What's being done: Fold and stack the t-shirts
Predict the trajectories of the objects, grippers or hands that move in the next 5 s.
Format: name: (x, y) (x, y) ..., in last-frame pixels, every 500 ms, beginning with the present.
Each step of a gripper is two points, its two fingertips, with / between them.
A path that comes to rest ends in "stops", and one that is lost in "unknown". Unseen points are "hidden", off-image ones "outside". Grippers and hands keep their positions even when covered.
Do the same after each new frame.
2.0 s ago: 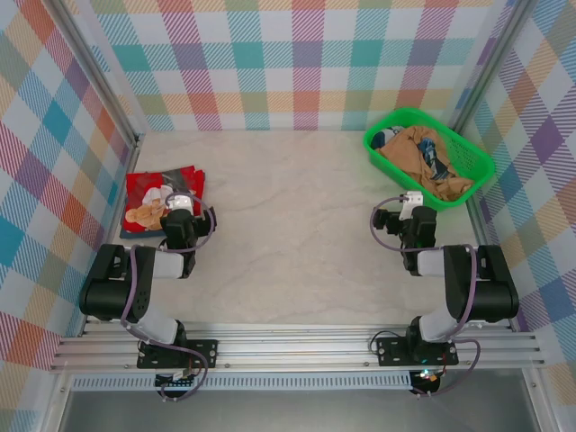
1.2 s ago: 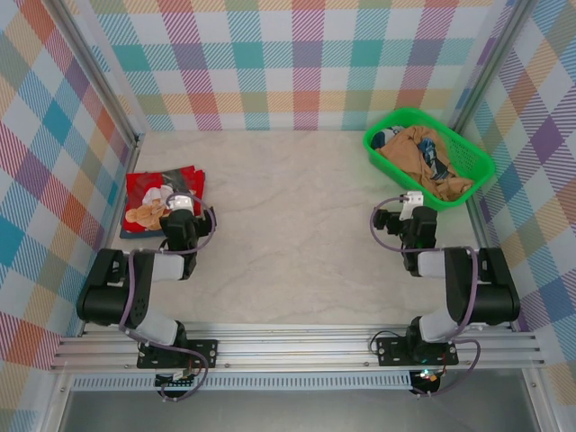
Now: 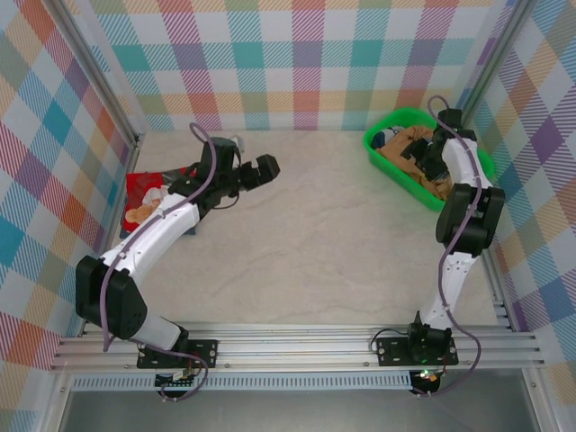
tan t-shirt with cartoon print: (422, 162) (421, 162) (419, 157) (410, 139) (371, 165) (332, 191) (299, 214) (296, 213) (288, 209) (283, 212) (283, 216)
robot's left gripper: (247, 178)/(273, 166) (249, 171)/(274, 159) (255, 168)/(280, 156) (252, 159)/(278, 147) (220, 162)/(252, 149) (218, 195)/(249, 182) (246, 248)/(273, 239) (253, 250)/(254, 250) (232, 209)/(232, 209) (204, 188)/(204, 188) (210, 195)/(225, 189)
robot's right gripper: (405, 159)/(420, 172) (407, 162)/(411, 166) (415, 145)/(415, 145) (402, 60)/(402, 60) (325, 94)/(325, 94) (268, 239)/(273, 240) (335, 190)/(349, 194) (342, 199)/(352, 201) (351, 203)/(351, 203) (369, 209)/(369, 209) (363, 228)/(363, 228)

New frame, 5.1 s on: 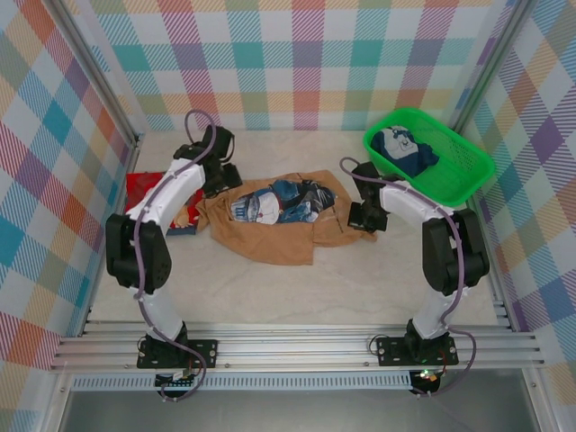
tan t-shirt with cartoon print: (283, 217) (286, 220) (289, 222) (290, 222) (291, 224) (293, 232) (296, 236) (298, 235) (292, 236) (282, 237) (277, 215)
robot's left gripper: (218, 190)/(234, 184) (285, 230)/(304, 233) (248, 243)/(267, 239) (245, 266)/(256, 257) (248, 248)/(249, 248) (231, 279)/(233, 278) (224, 284)/(238, 276) (233, 291)/(233, 291) (205, 242)/(205, 242) (203, 254)/(203, 253) (204, 254)/(204, 254)
robot's right gripper: (361, 229)/(361, 229) (367, 242)/(367, 242) (375, 239)/(375, 239) (372, 239)/(372, 239) (375, 239)/(375, 239) (382, 237)/(382, 237) (388, 244)/(403, 250) (398, 248)/(408, 257) (388, 260)/(394, 270) (369, 270)/(374, 278) (371, 277)/(371, 277)

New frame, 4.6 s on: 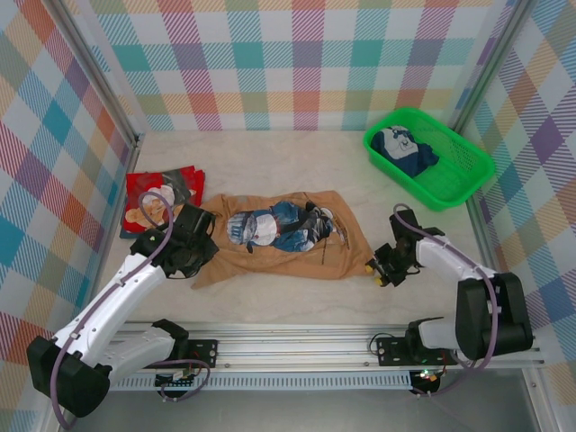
tan t-shirt with cartoon print: (282, 237) (276, 210) (271, 183) (265, 157) (276, 171) (287, 186) (295, 198) (295, 198) (295, 198) (295, 198) (294, 208)
robot's left gripper: (203, 254)/(203, 254) (205, 253)/(205, 252) (195, 138)/(196, 137) (119, 98)/(119, 98) (206, 71)/(206, 71) (217, 163)/(240, 150) (231, 225)/(250, 211) (226, 237)/(235, 231) (218, 264)/(229, 257) (229, 264)/(230, 264) (225, 279)/(226, 279)
robot's right gripper: (369, 271)/(374, 279) (372, 274)/(372, 274) (389, 140)/(389, 140) (455, 116)/(455, 116) (415, 88)/(415, 88) (363, 132)/(379, 138) (359, 176)/(373, 181) (379, 227)/(390, 234) (385, 242)/(393, 250) (388, 248)/(390, 249) (396, 251)/(396, 251)

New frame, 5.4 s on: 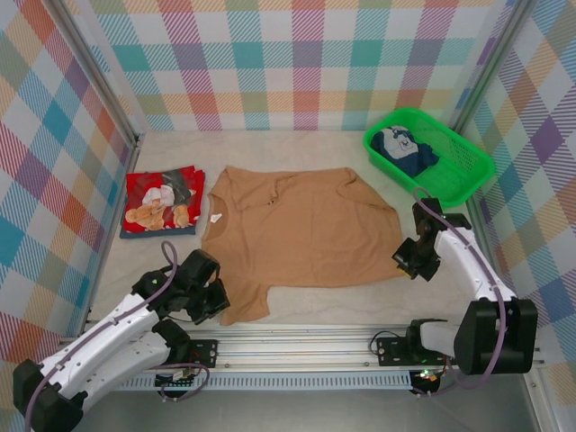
tan t-shirt with cartoon print: (296, 234) (298, 223) (301, 187) (296, 170) (292, 193) (294, 219) (293, 220) (293, 222) stops
robot's left gripper: (226, 307)/(226, 307) (223, 274)/(223, 274) (204, 139)/(205, 139) (126, 51)/(126, 51) (213, 60)/(214, 60) (220, 120)/(230, 108) (236, 227)/(246, 218) (226, 256)/(235, 248) (211, 262)/(221, 253) (220, 270)/(233, 262) (230, 320)/(244, 313)
robot's right gripper: (405, 272)/(405, 272) (406, 258)/(406, 258) (433, 137)/(433, 137) (486, 97)/(486, 97) (409, 82)/(409, 82) (366, 131)/(380, 141) (372, 210)/(381, 218) (381, 246)/(388, 253) (377, 261)/(385, 268) (392, 251)/(402, 260) (394, 269)/(403, 279)

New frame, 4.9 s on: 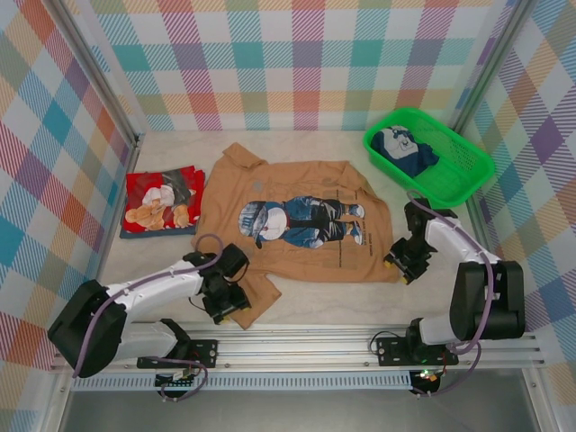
tan t-shirt with cartoon print: (292, 227) (292, 227) (292, 225) (295, 226) (299, 226) (301, 224) (302, 220) stops
robot's left gripper: (229, 319)/(244, 311) (231, 320)/(236, 317) (243, 303)/(243, 303) (244, 288)/(244, 288) (244, 290)/(244, 290) (252, 230)/(253, 230) (254, 206)/(254, 206) (250, 206)/(250, 206) (245, 207)/(245, 207) (238, 203)/(251, 196) (243, 223)/(247, 219)
robot's right gripper: (391, 269)/(401, 279) (391, 278)/(398, 286) (393, 279)/(393, 279) (401, 266)/(401, 266) (408, 279)/(408, 279) (404, 250)/(404, 250) (403, 235)/(403, 235) (401, 234)/(401, 234) (400, 228)/(400, 228) (394, 222)/(405, 230) (393, 233)/(393, 233)

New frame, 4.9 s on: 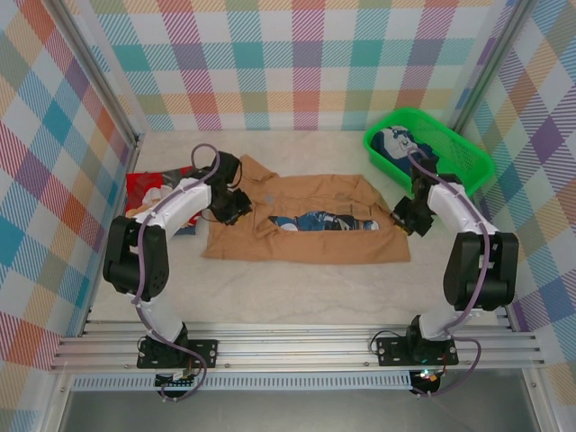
robot's left gripper: (241, 218)/(247, 214) (258, 226)/(271, 219) (264, 199)/(276, 197) (267, 208)/(275, 209) (270, 209)/(270, 209) (254, 197)/(254, 197) (255, 187)/(255, 187) (244, 195)/(256, 188) (255, 230)/(261, 223) (259, 223)/(261, 221) (274, 199)/(274, 199)
robot's right gripper: (400, 229)/(401, 229) (377, 243)/(381, 246) stops

